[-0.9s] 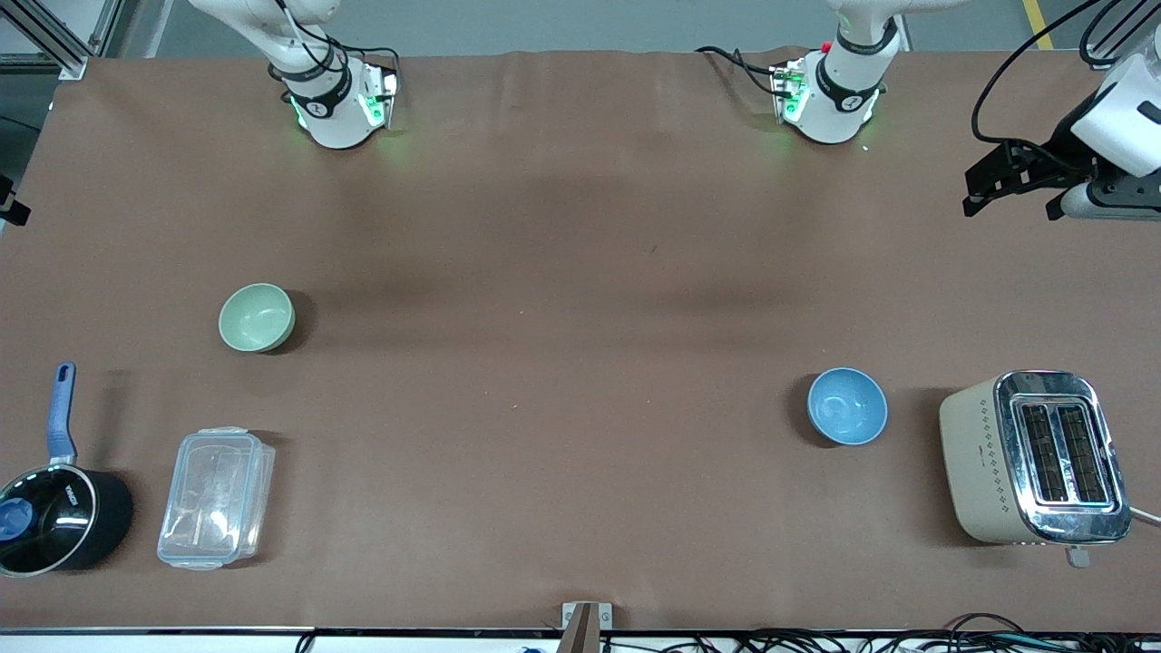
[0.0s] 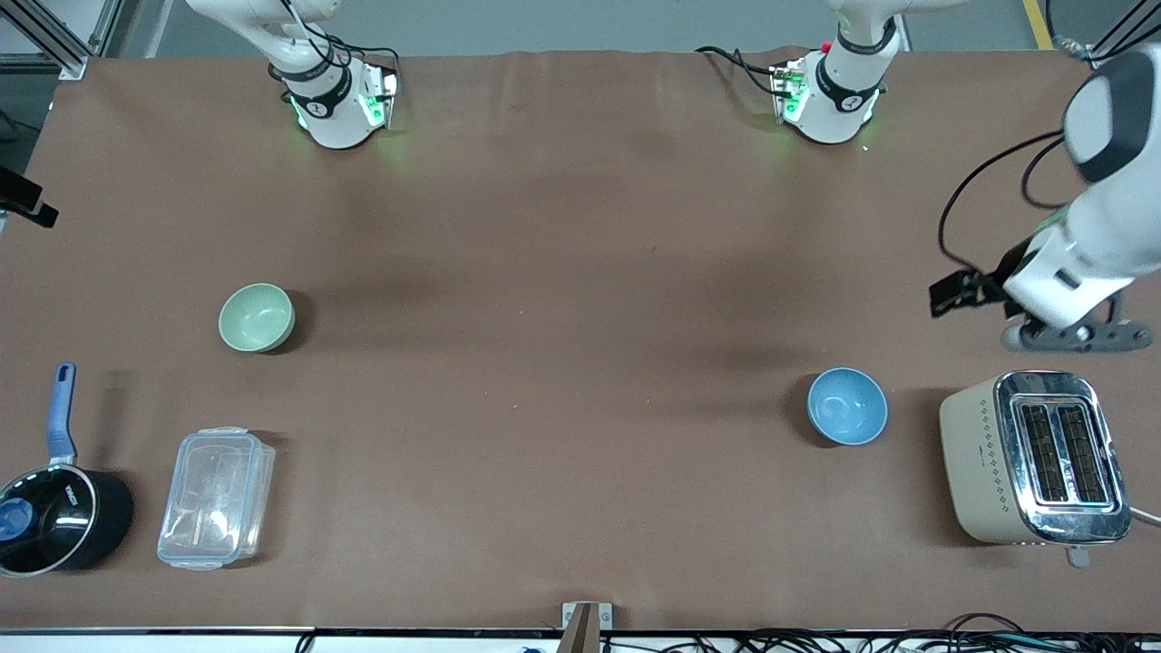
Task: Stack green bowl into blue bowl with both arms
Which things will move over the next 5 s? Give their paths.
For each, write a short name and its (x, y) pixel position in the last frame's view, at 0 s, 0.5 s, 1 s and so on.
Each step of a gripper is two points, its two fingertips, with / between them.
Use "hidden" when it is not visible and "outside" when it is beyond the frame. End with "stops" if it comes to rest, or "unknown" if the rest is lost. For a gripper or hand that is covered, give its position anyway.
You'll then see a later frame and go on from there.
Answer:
green bowl: (256, 317) (256, 317) (256, 317) (256, 317) (256, 317) (255, 318) (251, 322) (246, 326) (251, 327) (331, 323) (451, 318)
blue bowl: (847, 406) (847, 406) (847, 406) (847, 407) (833, 409) (755, 402) (676, 374) (597, 346) (553, 330) stops
robot's left gripper: (937, 310)/(1005, 310) (894, 370)/(952, 370) (877, 404)/(926, 402) (874, 407)/(901, 405) (869, 410)/(872, 410) (781, 397)/(784, 396) (649, 350)/(651, 349) (589, 325)/(591, 325) (576, 333)/(598, 327) (691, 381)/(745, 358) (851, 355)/(919, 336)
robot's right gripper: outside/(51, 219) (24, 255)/(94, 261) (87, 301)/(145, 305) (141, 307)/(191, 310) (184, 316)/(225, 318) (213, 318)/(246, 313) (233, 319)/(249, 318) (236, 326)/(237, 326) (203, 336)/(205, 335) (301, 327)/(303, 327) (429, 313)/(431, 314)

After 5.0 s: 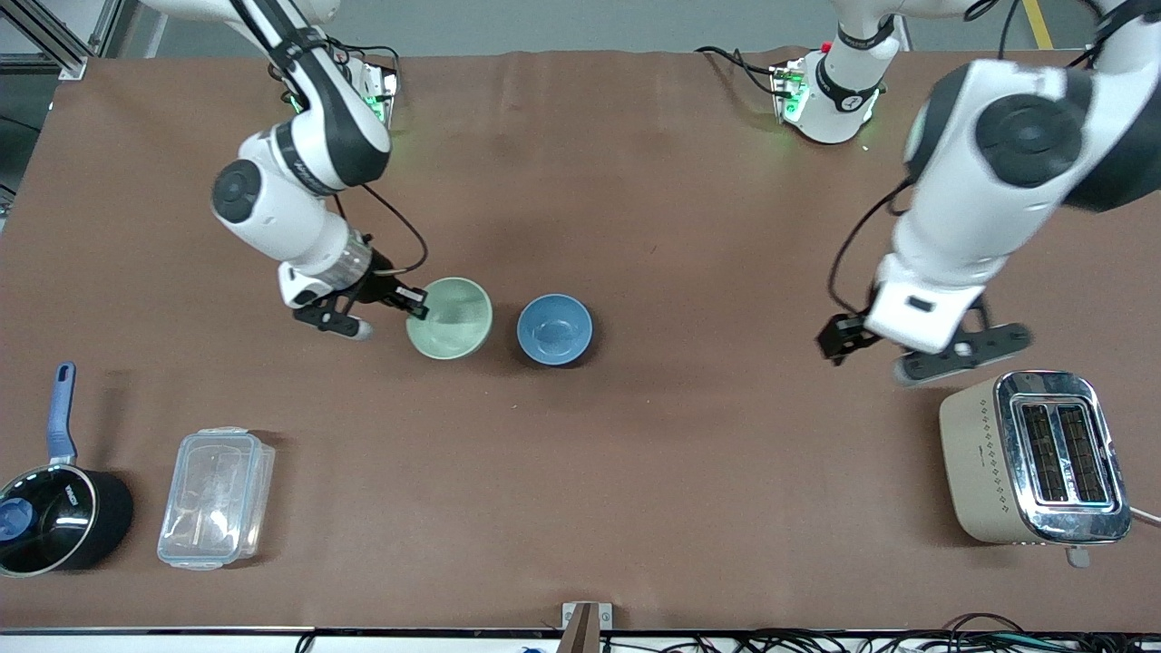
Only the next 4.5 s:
green bowl: (448, 317) (492, 321) (534, 328) (546, 326) stops
robot's left gripper: (841, 357)/(907, 338) (939, 282)/(1016, 274) (969, 235)/(1045, 234) (956, 217)/(1034, 218) (955, 218)/(1033, 219) (952, 227)/(1029, 228) (952, 233)/(1029, 234) (952, 239)/(1029, 240) (954, 240)/(1031, 242) (962, 239)/(1040, 240)
robot's right gripper: (423, 313)/(425, 314) (465, 316)/(467, 317) (505, 320)/(507, 321) (518, 317)/(520, 318) (525, 311)/(527, 312) (525, 311)/(528, 312) (497, 310)/(530, 325) (346, 324)/(403, 342) (193, 272)/(260, 288) (90, 217)/(164, 226)

